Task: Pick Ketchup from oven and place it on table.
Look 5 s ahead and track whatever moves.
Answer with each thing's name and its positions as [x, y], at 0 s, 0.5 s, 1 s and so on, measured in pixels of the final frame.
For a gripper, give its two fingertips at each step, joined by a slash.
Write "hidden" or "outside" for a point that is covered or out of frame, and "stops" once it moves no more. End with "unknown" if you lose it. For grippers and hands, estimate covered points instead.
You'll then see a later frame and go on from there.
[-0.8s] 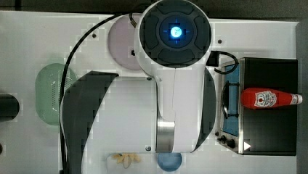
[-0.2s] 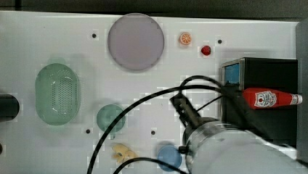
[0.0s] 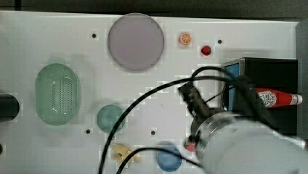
red ketchup bottle: [269, 99] [269, 99] [269, 99] [269, 99] [269, 98] [270, 96] [268, 87] [254, 77] [171, 65] [142, 62] hidden
gripper: [209, 131]/[189, 96] [247, 117]/[238, 86] [276, 113]/[273, 85] [270, 108]/[271, 83] [263, 111]/[263, 87] [265, 102]/[266, 85] [277, 99]/[277, 79] [257, 81]/[251, 57] [153, 74]/[136, 55] [145, 96]/[133, 84] [161, 103]/[151, 91]

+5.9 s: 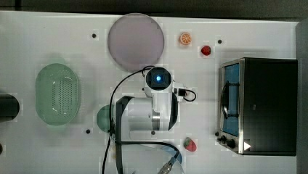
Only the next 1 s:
gripper: [164, 107]/[152, 92] [163, 96]/[150, 78] [169, 88]/[149, 62]

